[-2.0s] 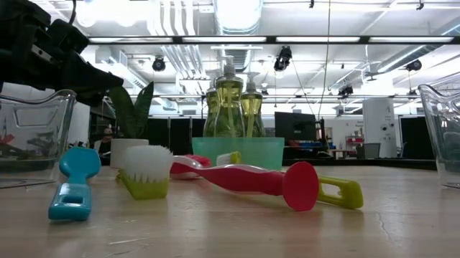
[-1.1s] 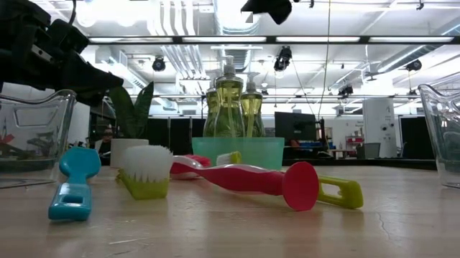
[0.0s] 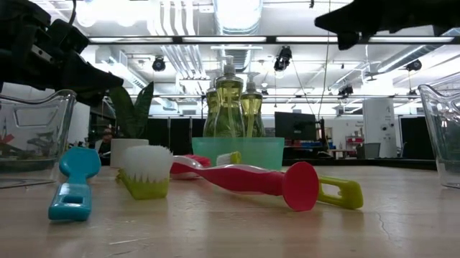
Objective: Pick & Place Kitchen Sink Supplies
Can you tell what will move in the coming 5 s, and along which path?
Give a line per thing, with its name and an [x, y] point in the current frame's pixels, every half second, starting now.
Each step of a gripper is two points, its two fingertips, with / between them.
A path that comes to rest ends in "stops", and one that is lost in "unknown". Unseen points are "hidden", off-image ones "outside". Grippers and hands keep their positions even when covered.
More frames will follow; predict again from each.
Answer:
robot's left gripper: [118, 86]/[118, 86] [118, 86]/[118, 86] [118, 86]/[118, 86] [118, 86]/[118, 86] [118, 86]/[118, 86] [120, 78]/[120, 78] [129, 26]/[128, 25] [158, 25]/[151, 3] outside [236, 32]/[228, 22] [257, 102]/[249, 105]
robot's right gripper: [313, 23]/[313, 23] [329, 43]/[328, 43] [348, 75]/[348, 75] [353, 78]/[353, 78] stops

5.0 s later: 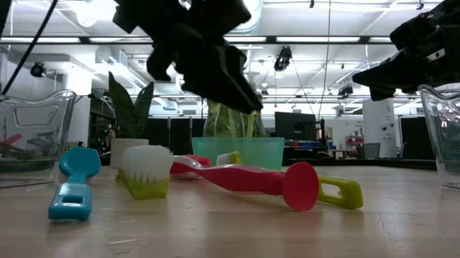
green dish brush: [287, 179] [285, 179] [277, 177] [281, 145] [214, 46] [90, 3] [23, 32] [7, 67] [7, 102] [6, 142] [6, 174]
green dish brush: [145, 173] [146, 173] [150, 173] [157, 173] stops
robot's left gripper: [257, 102]/[249, 105] [250, 153]/[239, 162] [250, 173]/[243, 180] [251, 146]/[250, 147] [207, 39]/[207, 38] outside outside outside outside outside outside

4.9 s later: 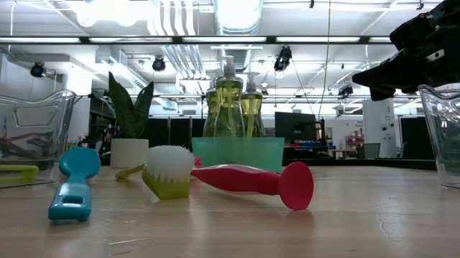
green dish brush: [157, 173] [157, 173] [157, 173] [157, 173] [157, 173] [160, 173] [162, 173] [164, 169] [167, 145] [164, 145] [156, 161]
red dish brush: [245, 181] [245, 181] [245, 181] [245, 181] [245, 181] [245, 181] [245, 181] [248, 181] [260, 179] [264, 178] [264, 178]
blue dish brush: [75, 183] [75, 183] [75, 183] [75, 183] [75, 183] [75, 183] [75, 183] [67, 186] [31, 198] [16, 203] [16, 203]
robot's left gripper: outside outside outside [172, 49]/[160, 39] [185, 120]/[164, 120] [178, 156]/[152, 163] [174, 137]/[155, 138] [169, 169]/[150, 175] [169, 162]/[165, 163] [204, 58]/[202, 56] [191, 63]/[188, 59]

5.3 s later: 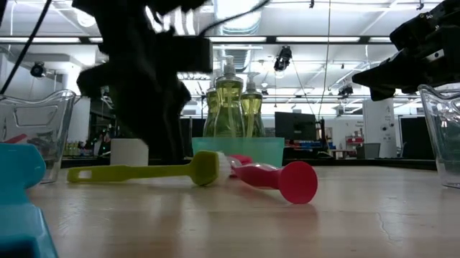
green dish brush: [151, 171] [151, 169] [158, 129] [164, 45] [74, 9] [11, 63] [7, 116] hidden hidden hidden hidden
robot's left gripper: [181, 151]/[174, 153] [174, 167]/[168, 171] [178, 153]/[177, 154] [181, 40]/[180, 39] outside outside outside outside [41, 29]/[41, 8] outside [206, 18]/[204, 9]

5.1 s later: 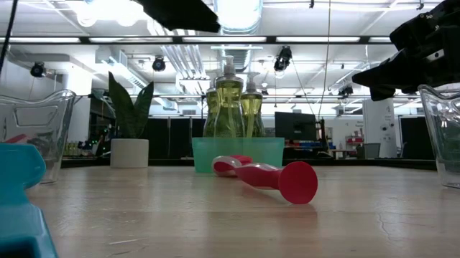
red dish brush: [264, 178] [264, 178] [264, 178] [264, 178] [273, 176] [262, 149] [193, 80] hidden [25, 4] [17, 45] [9, 72]
robot's left gripper: [215, 24]/[213, 16] [249, 80]/[240, 88] [248, 143]/[230, 157] [245, 169]/[229, 180] [235, 180]/[232, 182] [232, 154]/[230, 155] [185, 89]/[183, 88] outside outside outside outside

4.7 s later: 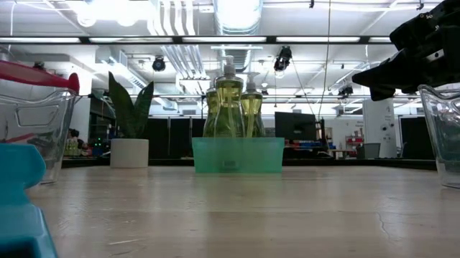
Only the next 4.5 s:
red dish brush: [11, 72] [9, 71] [7, 97] [7, 118] stops
blue dish brush: [16, 203] [16, 203] [16, 203] [16, 203] [16, 203] [16, 203] [15, 204] [26, 182] [56, 128] [85, 73]
robot's left gripper: outside outside outside outside [23, 46]/[19, 24] [110, 52]/[92, 30] [79, 138]/[25, 136] [44, 194]/outside [63, 188]/[53, 190] [109, 100]/[104, 99]

